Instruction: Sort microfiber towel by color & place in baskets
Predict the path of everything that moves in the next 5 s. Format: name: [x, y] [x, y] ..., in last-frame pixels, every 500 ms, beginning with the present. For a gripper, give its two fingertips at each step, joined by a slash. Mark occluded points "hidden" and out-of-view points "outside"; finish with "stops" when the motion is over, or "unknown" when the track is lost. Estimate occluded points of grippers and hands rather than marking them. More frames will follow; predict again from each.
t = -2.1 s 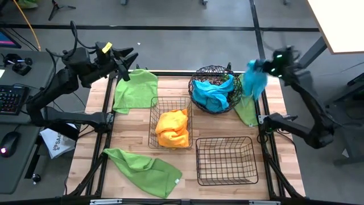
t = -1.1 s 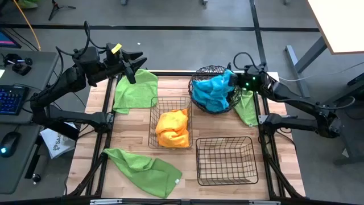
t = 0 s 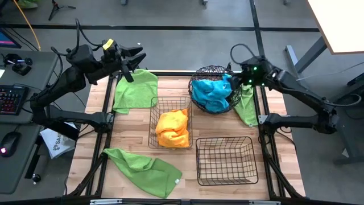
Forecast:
green microfiber towel: [135, 92] [135, 92] [135, 92] [135, 92] [135, 92] [135, 92] [137, 92] [139, 93] [158, 81] [197, 96] [227, 142]
robot's left gripper: [143, 48]/[146, 53] [136, 63]/[141, 66] [134, 88]/[139, 91] [134, 88]/[138, 91] [132, 86]/[139, 90] [132, 88]/[139, 91] [136, 97]/[140, 99] [139, 86]/[139, 86] [145, 61]/[145, 61] [197, 85]/[197, 85] [221, 122]/[221, 122]
robot's right gripper: [226, 79]/[234, 76] [227, 69]/[236, 66] [224, 75]/[232, 72] [225, 73]/[233, 70] [225, 73]/[233, 70] [225, 73]/[233, 70] [225, 73]/[233, 70] [225, 74]/[234, 71] [227, 69]/[236, 66] [227, 69]/[236, 63] [227, 69]/[235, 62]

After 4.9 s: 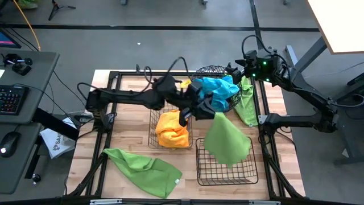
green microfiber towel: [226, 141] [229, 143] [231, 145] [232, 148] [229, 153] [226, 158] [224, 160] [222, 163] stops
green microfiber towel: [148, 172] [148, 172] [148, 172] [148, 172] [148, 172] [148, 172] [148, 172] [148, 172] [148, 172] [152, 174] [167, 177]
robot's left gripper: [220, 117]/[220, 117] [227, 155]/[227, 155] [236, 153]/[236, 153] [233, 153]/[232, 159] [228, 142]/[230, 151] [216, 151]/[218, 158] [190, 152]/[192, 159] [147, 162]/[150, 171] [135, 161]/[136, 169] [138, 165]/[139, 173] [153, 177]/[153, 177]
robot's right gripper: [226, 69]/[235, 62] [242, 70]/[247, 65] [244, 76]/[249, 71] [243, 79]/[248, 72] [243, 80]/[247, 73] [242, 80]/[247, 74] [239, 87]/[243, 81] stops

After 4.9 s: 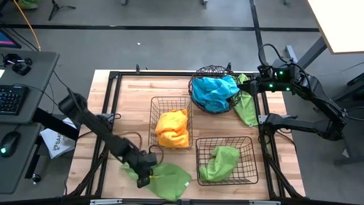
green microfiber towel: [162, 179] [189, 170] [217, 162] [225, 159] [219, 160] stops
robot's left gripper: [150, 177]/[150, 177] [189, 139]/[189, 139] [231, 156]/[231, 156] [226, 159]/[226, 161] [210, 150]/[208, 159] [211, 147]/[208, 156] [201, 110]/[200, 119] [178, 69]/[180, 78] [145, 29]/[150, 38] [140, 23]/[145, 32] [139, 20]/[145, 29]
robot's right gripper: [237, 86]/[243, 83] [237, 87]/[243, 82] [237, 86]/[243, 81] [237, 86]/[244, 81] [237, 80]/[245, 77] [236, 79]/[247, 77] [239, 81]/[251, 80] [239, 70]/[248, 76] [243, 77]/[247, 86] [247, 84]/[249, 93] [244, 89]/[246, 97]

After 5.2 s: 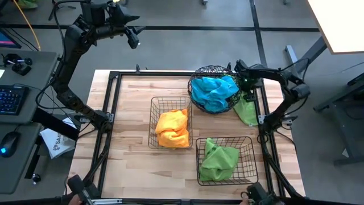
green microfiber towel: [245, 102] [245, 101] [249, 90] [260, 60] [232, 62] [224, 118] [226, 143] [228, 163] stops
robot's left gripper: [139, 18]/[145, 27] [135, 12]/[141, 21] [133, 4]/[141, 13] [146, 14]/[151, 24] [168, 50]/[164, 58] [192, 84]/[188, 93] [175, 61]/[172, 72] [173, 64]/[170, 74] [173, 63]/[169, 74] [174, 69]/[171, 79] [167, 66]/[164, 76]
robot's right gripper: [241, 90]/[244, 99] [243, 95]/[244, 96] [254, 80]/[254, 80] [264, 52]/[264, 52] [238, 58]/[238, 58] [231, 109]/[231, 109] [227, 148]/[227, 148] [238, 186]/[238, 186] [232, 157]/[232, 157] [233, 159]/[233, 158] [242, 160]/[241, 149]

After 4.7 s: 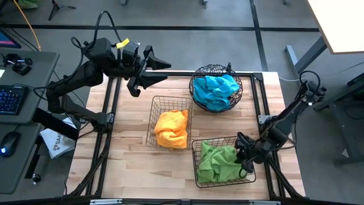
robot's left gripper: [171, 66]/[168, 76] [168, 74]/[166, 84] [168, 89]/[166, 96] [149, 94]/[149, 96] [145, 99]/[145, 100] [146, 105]/[146, 105] [146, 106]/[146, 106] [146, 106]/[146, 106] [145, 105]/[145, 105] [141, 107]/[141, 107] [142, 110]/[142, 110]
robot's right gripper: [235, 163]/[235, 159] [243, 155]/[243, 143] [236, 139]/[236, 136] [225, 121]/[225, 121] [229, 115]/[229, 115] [243, 113]/[243, 113] [234, 121]/[234, 121] [231, 125]/[231, 125] stops

